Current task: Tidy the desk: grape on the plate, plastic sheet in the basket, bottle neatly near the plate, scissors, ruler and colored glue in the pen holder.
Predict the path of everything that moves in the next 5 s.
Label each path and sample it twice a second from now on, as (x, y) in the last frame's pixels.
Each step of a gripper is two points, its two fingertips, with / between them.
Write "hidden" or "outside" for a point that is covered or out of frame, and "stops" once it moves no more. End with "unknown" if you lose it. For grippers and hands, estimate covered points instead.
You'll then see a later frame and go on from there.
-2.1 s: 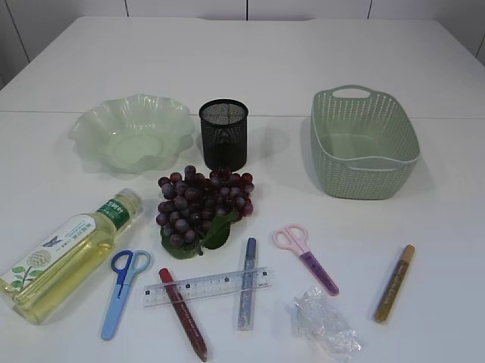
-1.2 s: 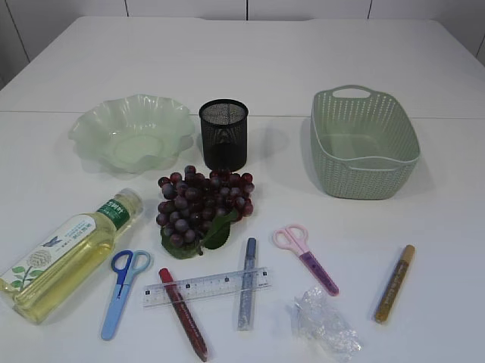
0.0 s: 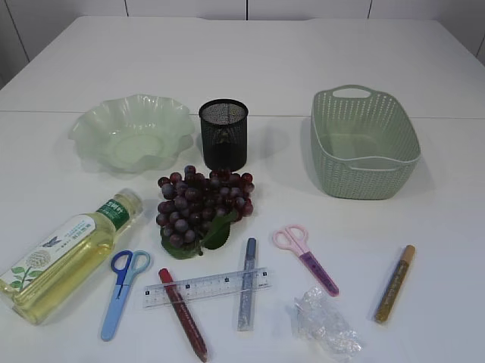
bunch of purple grapes: (203, 208) (203, 208) (203, 208) (203, 208) (203, 208) (204, 209) (205, 211) (206, 212) (202, 203) (198, 194) (194, 185)
robot's left gripper: outside outside outside/(14, 163) (147, 129)/(182, 131) (174, 158)/(207, 155) (163, 177)/(200, 173) (167, 190)/(204, 186) (175, 215)/(211, 209) (188, 213)/(203, 211) (181, 199)/(194, 198) (180, 166)/(194, 167)

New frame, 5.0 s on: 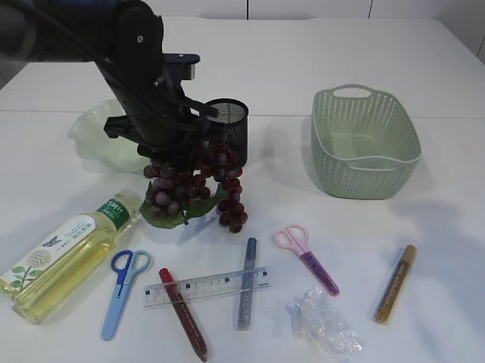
bunch of purple grapes: (194, 184) (146, 118) (98, 53) (98, 52) (130, 95) (142, 131) stops
robot's left gripper: (179, 163)/(193, 164) (158, 92)/(173, 93) (74, 2)/(90, 1) (99, 36)/(112, 35) (114, 78)/(132, 77) (99, 75)/(133, 71) (57, 67)/(96, 66) (29, 97)/(66, 101) outside/(28, 173) outside/(4, 217) outside/(4, 216)
robot's right gripper: outside outside outside outside outside outside outside outside outside (406, 274)/(454, 260) (327, 329)/(369, 307)

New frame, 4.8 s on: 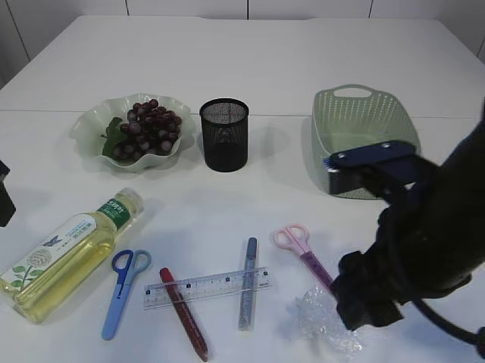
crumpled clear plastic sheet: (326, 323) (326, 323) (332, 323) (332, 319) (331, 309) (342, 225) (365, 103) (365, 120) (349, 151) stops
robot's left gripper: outside/(4, 216) outside/(4, 216) outside/(6, 213) outside/(6, 212) outside/(11, 212) outside/(11, 211) outside/(11, 211) outside/(10, 213) outside/(11, 202) outside/(12, 189) (20, 215)/(53, 234)
robot's right gripper: (351, 319)/(395, 296) (309, 315)/(349, 292) (300, 328)/(338, 301) (304, 329)/(333, 309) (314, 325)/(330, 313) (309, 224)/(324, 214) (365, 75)/(382, 73) (350, 98)/(389, 94) (376, 97)/(416, 93) (422, 144)/(467, 138) (471, 187)/outside

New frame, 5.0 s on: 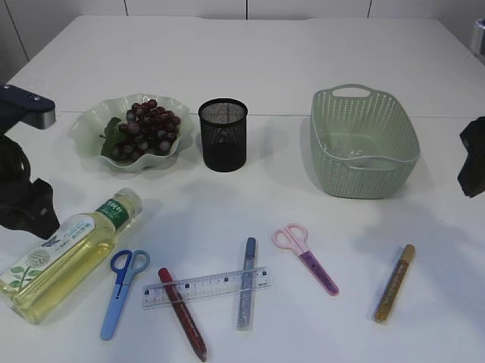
bottle of yellow tea: (70, 258) (70, 258) (70, 258) (70, 258) (69, 256) (67, 240) (40, 209) (43, 121) (82, 92) (102, 120) (125, 131)
robot's left gripper: (18, 212)/(49, 230) (40, 228)/(75, 247) (49, 250)/(83, 268) (54, 265)/(83, 281) (57, 265)/(80, 278) (62, 249)/(89, 260) (19, 228)/(51, 239) (38, 141)/(74, 148) (94, 88)/(126, 92) (110, 131)/(139, 133) (150, 140)/(176, 144)
robot's right gripper: (470, 188)/outside (473, 185)/outside (472, 184)/outside (470, 180)/outside (468, 177)/outside (469, 179)/outside (469, 180)/outside (470, 180)/outside (472, 180)/outside (470, 177)/outside (477, 174)/outside

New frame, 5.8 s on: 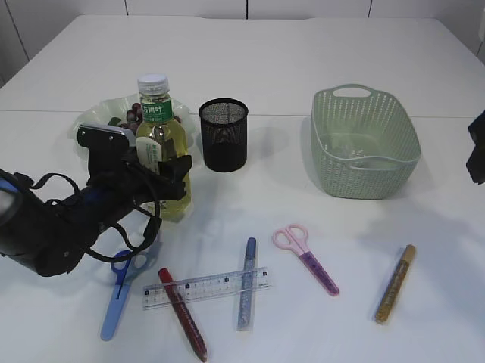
robot's left gripper: (169, 157)/(192, 162) (164, 142)/(196, 148) (150, 73)/(186, 78) (97, 44)/(135, 42) (16, 139)/(58, 133) outside/(28, 236) outside/(27, 236) outside/(23, 245) stops
robot's right gripper: (478, 174)/outside (478, 174)/outside (478, 174)/outside (480, 174)/outside (478, 174)/outside (445, 171)/outside (330, 196)/(371, 186) (297, 205)/(333, 193) (297, 244)/(329, 229) (292, 260)/(322, 245) (287, 256)/(315, 242)

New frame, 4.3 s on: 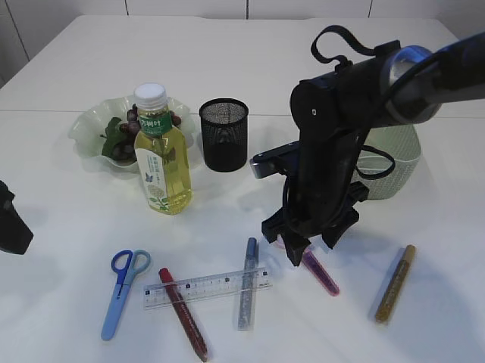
pink scissors: (305, 256) (305, 256) (305, 256) (306, 257) (306, 257) (299, 239) (269, 163) (241, 108) (214, 79) (211, 72) (214, 115)
robot's right gripper: (295, 259)/(326, 244) (289, 258)/(318, 244) (284, 253)/(313, 239) (286, 258)/(314, 244) (295, 257)/(308, 250) (293, 248)/(304, 242) (267, 183)/(278, 181) (232, 76)/(240, 78) (209, 68)/(215, 67) (208, 62)/(214, 58) (214, 81)/(223, 75)

